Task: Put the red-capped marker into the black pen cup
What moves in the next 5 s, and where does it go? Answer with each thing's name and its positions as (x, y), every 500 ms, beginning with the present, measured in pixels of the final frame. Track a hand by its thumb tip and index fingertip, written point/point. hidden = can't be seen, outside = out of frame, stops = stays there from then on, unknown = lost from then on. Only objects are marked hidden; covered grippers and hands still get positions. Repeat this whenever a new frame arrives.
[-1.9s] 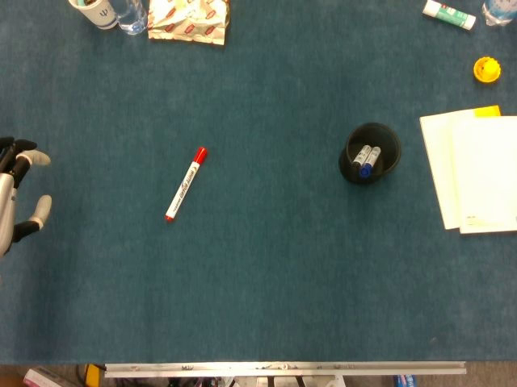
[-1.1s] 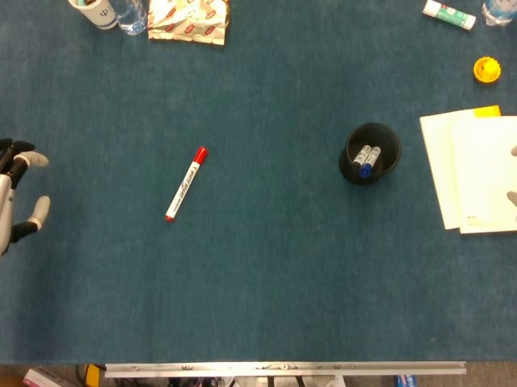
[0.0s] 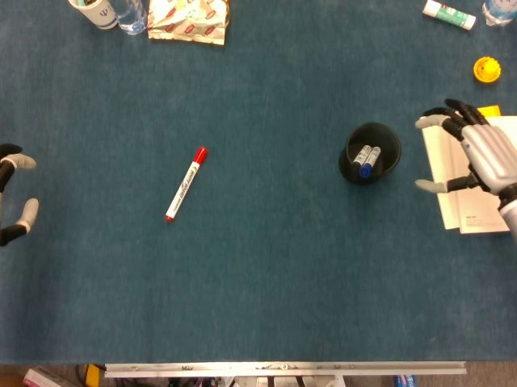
black pen cup: (370, 153) (370, 153) (361, 156) (359, 157) (353, 150) (362, 133) (396, 110) (416, 113) (424, 111) (431, 110) (435, 109)
blue-capped marker: (370, 162) (370, 162) (364, 164) (363, 164) (355, 157) (369, 141) (416, 117) (442, 118) (451, 117) (458, 116) (462, 115)
black-capped marker: (360, 159) (360, 159) (355, 164) (354, 164) (346, 157) (360, 142) (407, 120) (432, 121) (441, 120) (448, 119) (452, 119)
left robot hand: (34, 200)/(35, 164) (31, 200)/(31, 165) (27, 200)/(28, 165) (27, 201)/(27, 165) (31, 197)/(34, 163) (46, 191)/(55, 160) (86, 191)/(103, 167) (127, 209)/(150, 195) (155, 214)/(178, 205) (171, 216)/(193, 212) (170, 213)/(193, 212)
right robot hand: (416, 183)/(416, 125) (391, 181)/(391, 126) (361, 185)/(361, 127) (355, 185)/(352, 128) (347, 179)/(350, 120) (354, 166)/(365, 99) (387, 148)/(406, 71) (406, 151)/(427, 73) (413, 150)/(436, 72) (419, 148)/(445, 71) (423, 147)/(450, 70)

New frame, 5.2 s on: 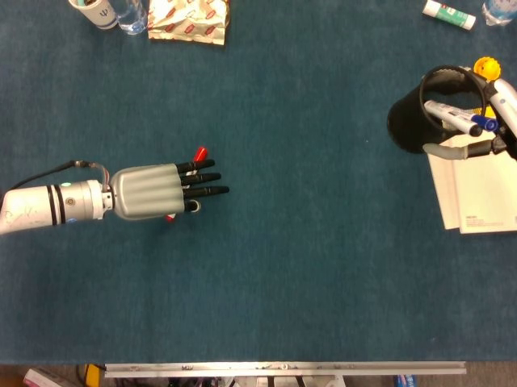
red-capped marker: (186, 184) (186, 184) (186, 184) (189, 184) (188, 184) (182, 183) (180, 179) (181, 179) (183, 171) (184, 160) (190, 158)
black pen cup: (436, 109) (438, 107) (438, 108) (441, 108) (446, 108) (446, 109) (440, 112) (408, 117) (364, 128) (315, 148) (272, 164)
blue-capped marker: (463, 115) (466, 114) (465, 114) (469, 114) (474, 114) (474, 115) (467, 118) (433, 121) (384, 130) (327, 152) (280, 169)
black-capped marker: (453, 119) (455, 117) (454, 117) (458, 118) (463, 118) (464, 118) (457, 120) (423, 125) (375, 135) (318, 156) (270, 173)
left robot hand: (168, 211)/(191, 210) (168, 211)/(191, 210) (170, 210)/(191, 210) (176, 211)/(195, 211) (178, 211)/(195, 211) (179, 212)/(192, 208) (181, 209)/(189, 202) (183, 207)/(186, 197) (185, 196)/(186, 184) (187, 180)/(185, 165) (196, 168)/(192, 155)
right robot hand: (423, 147)/(451, 70) (426, 146)/(454, 69) (424, 146)/(453, 69) (428, 147)/(457, 69) (432, 146)/(462, 69) (432, 147)/(462, 70) (427, 149)/(455, 73) (398, 155)/(420, 77) (359, 165)/(369, 88) (316, 182)/(310, 112) (278, 195)/(266, 129)

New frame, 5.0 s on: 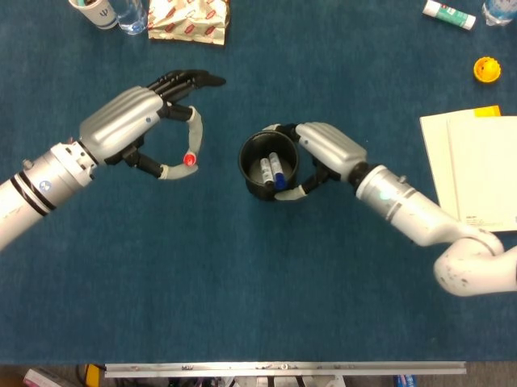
red-capped marker: (191, 158) (205, 148) (216, 152) (228, 162) (252, 166) (270, 167) (258, 174) (259, 168) (264, 171) stops
black pen cup: (269, 164) (248, 162) (235, 160) (236, 159) (262, 157) (280, 158) (268, 165) stops
blue-capped marker: (277, 170) (252, 169) (238, 167) (244, 165) (272, 164) (289, 165) (276, 172) (278, 169) (282, 167) stops
black-capped marker: (267, 174) (241, 172) (226, 169) (234, 168) (263, 167) (280, 168) (266, 176) (268, 172) (275, 171) stops
left robot hand: (196, 167)/(192, 154) (207, 160)/(204, 142) (217, 162)/(213, 144) (214, 163)/(232, 111) (202, 158)/(228, 71) (194, 163)/(219, 76) (192, 169)/(217, 83) (192, 170)/(218, 84) (182, 167)/(209, 89) (131, 154)/(146, 89) (77, 143)/(77, 80)
right robot hand: (275, 196)/(263, 131) (254, 193)/(244, 129) (240, 190)/(229, 127) (243, 190)/(233, 125) (266, 188)/(258, 125) (284, 189)/(275, 128) (273, 195)/(259, 134) (283, 195)/(262, 117) (340, 179)/(320, 107) (436, 151)/(422, 102) (494, 139)/(486, 112)

